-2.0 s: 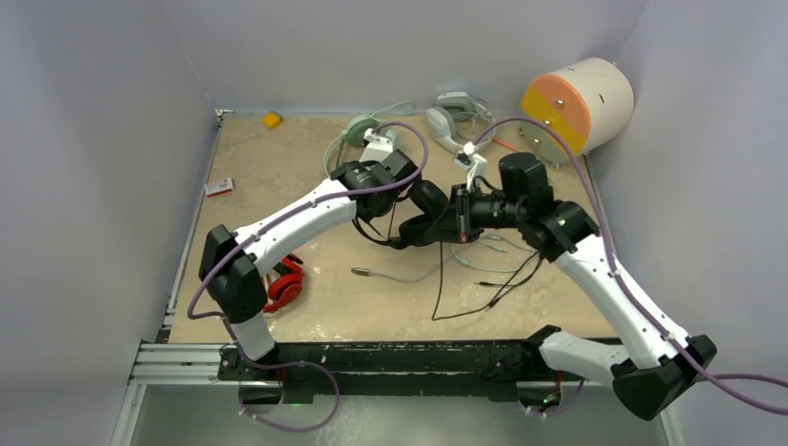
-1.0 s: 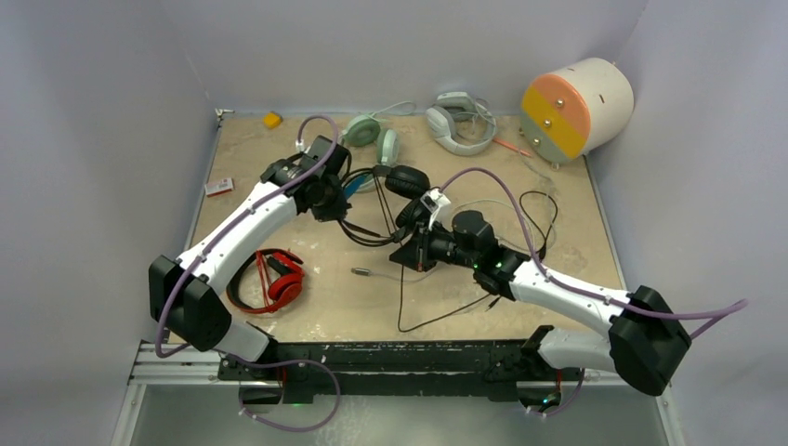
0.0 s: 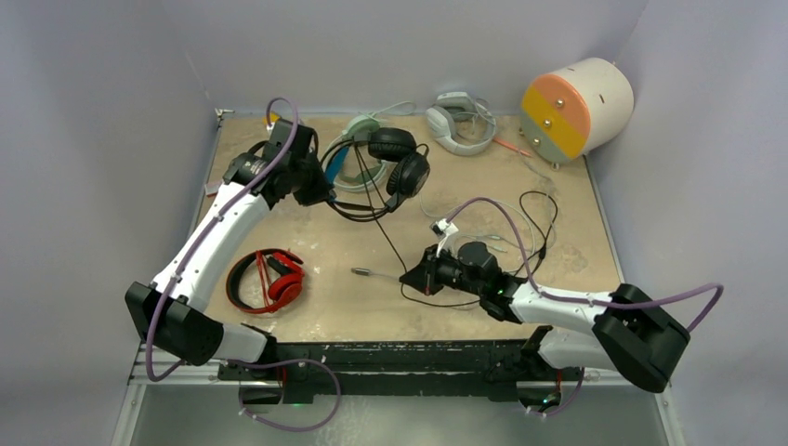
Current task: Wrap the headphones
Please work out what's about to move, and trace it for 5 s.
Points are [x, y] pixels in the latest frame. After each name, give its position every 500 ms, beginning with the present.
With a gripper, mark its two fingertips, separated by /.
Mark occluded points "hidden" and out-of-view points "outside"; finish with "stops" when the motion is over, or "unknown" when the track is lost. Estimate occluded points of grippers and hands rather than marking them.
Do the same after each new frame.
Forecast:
black headphones with blue band and cable: [378, 172] [374, 170] [380, 182] [380, 183] [378, 180] [380, 178] [387, 216] [399, 262] [401, 285] [402, 272] [403, 259]
robot's left gripper: [333, 195]/[334, 194] [329, 194]/[331, 193] [336, 197]/[338, 196] [329, 212]/[331, 212] [331, 201]/[333, 200] [332, 197]/[334, 196] [340, 223]/[342, 223] [372, 260]/[373, 261] [368, 242]/[369, 244] [366, 217]/[366, 219] [368, 215]/[370, 217]
robot's right gripper: [400, 278]/[400, 278] [413, 272]/[413, 272] [407, 270]/[407, 270] [382, 257]/[383, 256] [384, 266]/[388, 263] [391, 262]/[391, 262] [399, 244]/[399, 244] [407, 242]/[407, 242] [427, 242]/[427, 242] [430, 247]/[430, 247] [424, 251]/[424, 250]

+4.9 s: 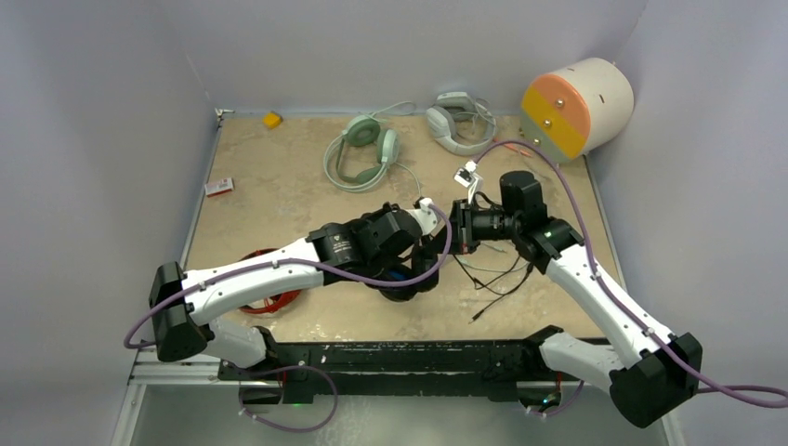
black headphones with blue band and cable: [404, 260] [400, 251] [390, 235] [376, 205] [369, 186] [367, 184] [372, 164] stops
robot's left gripper: [368, 215]/[369, 217] [359, 215]/[361, 217] [344, 222]/[345, 222] [328, 216]/[330, 216] [326, 208]/[328, 208] [317, 203]/[319, 202] [330, 193]/[332, 192] [327, 192]/[329, 191] [326, 192]/[328, 191] [329, 193]/[330, 192] [322, 193]/[324, 192]
robot's right gripper: [425, 249]/[425, 248] [413, 251]/[414, 250] [396, 260]/[397, 259] [380, 278]/[381, 277] [382, 279]/[383, 279] [392, 271]/[392, 271] [398, 289]/[401, 287] [400, 292]/[409, 285] [408, 296]/[430, 277] [412, 290]/[432, 274] [420, 272]/[420, 272]

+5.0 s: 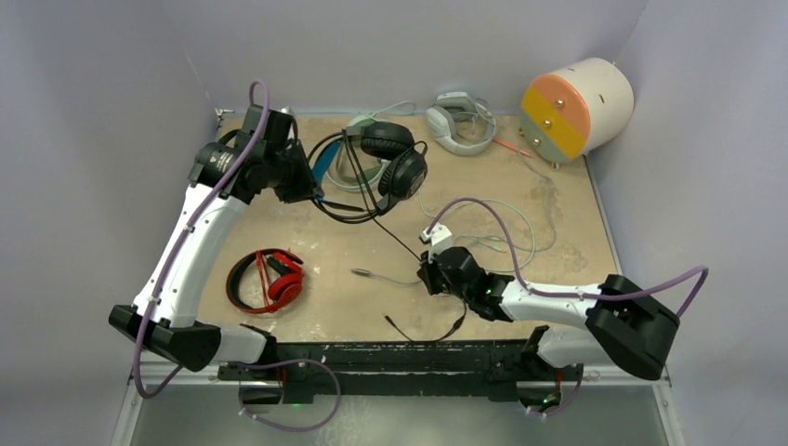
black headphones with blue band and cable: [371, 170] [377, 170] [390, 227] [388, 261] [385, 269] [389, 259] [394, 247] [388, 214] [382, 181] [379, 155] [384, 152]
robot's left gripper: [321, 193]/[323, 192] [329, 192]/[331, 191] [351, 228]/[352, 228] [351, 238]/[352, 239] [354, 231]/[355, 233] [357, 214]/[358, 216] [355, 208]/[357, 210] [342, 198]/[344, 199] [334, 189]/[336, 189] [325, 163]/[327, 163] [338, 170]/[340, 169]
robot's right gripper: [419, 271]/[419, 271] [426, 270]/[426, 270] [417, 249]/[417, 249] [422, 231]/[422, 231] [427, 230]/[427, 230] [427, 229]/[427, 229] [408, 239]/[409, 239] [402, 242]/[402, 242] [390, 247]/[391, 246] [387, 260]/[387, 260] [395, 252]/[396, 252]

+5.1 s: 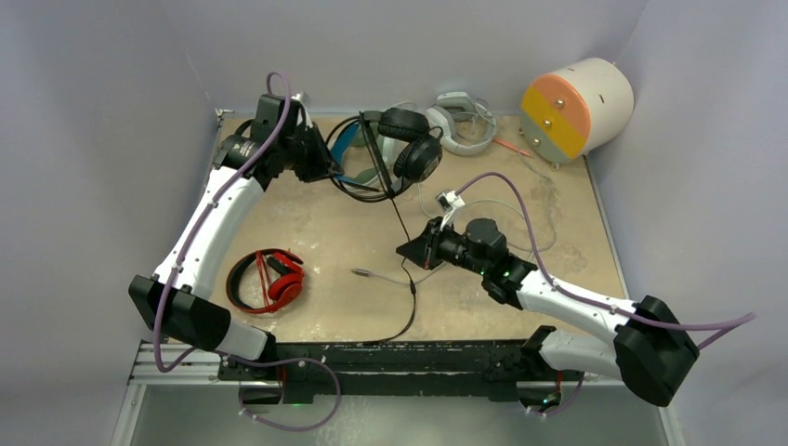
black headphones with blue band and cable: [385, 153] [381, 143] [379, 137] [378, 133] [378, 133] [384, 153] [368, 155] [357, 167] [353, 183] [366, 218] [376, 241]
robot's left gripper: [341, 170]/[343, 169] [338, 160]/[340, 159] [339, 160]/[340, 159] [339, 159]/[340, 158] [339, 159]/[340, 158] [344, 167]/[346, 167] [322, 172]/[324, 171] [303, 172]/[305, 171] [305, 196]/[307, 196] [320, 225]/[322, 224] [332, 246]/[334, 246]
robot's right gripper: [397, 250]/[398, 249] [395, 262]/[400, 259] [388, 279]/[399, 272] [393, 293]/[402, 287] [399, 300]/[403, 297] [416, 282]/[418, 281] [437, 267]/[439, 266] [447, 271]/[449, 270] [439, 192]/[442, 190] [419, 113]/[421, 111] [469, 77]/[469, 77]

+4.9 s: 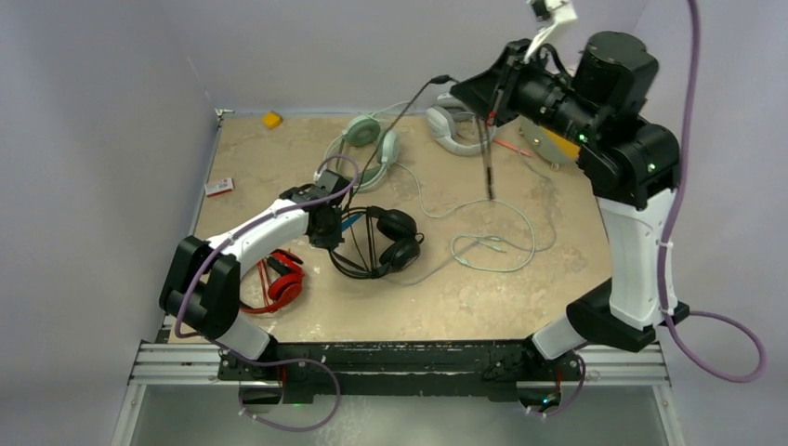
black headphones with blue band and cable: [376, 241] [379, 240] [376, 238] [377, 221] [369, 152] [350, 118] [347, 119] [336, 113] [325, 105] [317, 102] [339, 125]
robot's left gripper: [332, 247]/[334, 247] [336, 243]/[337, 243] [333, 240]/[334, 240] [335, 232]/[337, 232] [330, 168]/[331, 167] [315, 135]/[317, 134] [313, 143]/[314, 141] [302, 145]/[303, 143] [301, 137]/[302, 135] [285, 139]/[286, 137] [305, 146]/[306, 144]
robot's right gripper: [456, 85]/[456, 85] [490, 64]/[490, 64] [530, 59]/[530, 59] [517, 63]/[517, 63] [489, 108]/[489, 108] [475, 200]/[475, 200] [469, 280]/[469, 280] [443, 283]/[443, 283] [440, 276]/[440, 276] [445, 255]/[445, 255] [444, 235]/[444, 235]

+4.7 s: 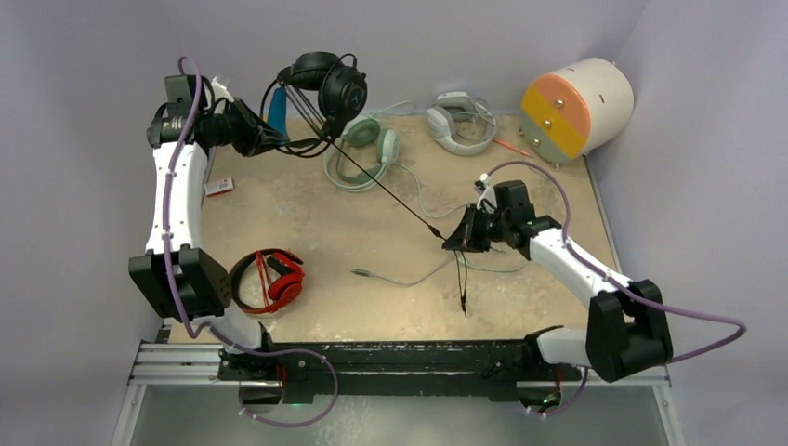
black headphones with blue band and cable: [315, 102] [360, 145] [399, 229] [407, 262] [405, 265] [411, 252] [415, 247] [417, 239] [416, 230] [412, 222] [393, 202]
robot's left gripper: [287, 138]/[288, 137] [326, 169]/[327, 168] [360, 232]/[361, 232] [370, 251]/[372, 252] [364, 243]/[366, 244] [366, 235]/[368, 236] [368, 236]/[370, 237] [369, 235]/[371, 235] [371, 241]/[373, 241] [368, 232]/[370, 232] [348, 216]/[350, 215]
robot's right gripper: [445, 245]/[445, 245] [448, 222]/[448, 222] [451, 196]/[451, 196] [449, 183]/[449, 183] [449, 188]/[449, 188] [442, 216]/[442, 216] [450, 221]/[450, 221] [427, 241]/[427, 241] [412, 265]/[414, 265] [413, 273]/[418, 272] [414, 264]/[426, 260]

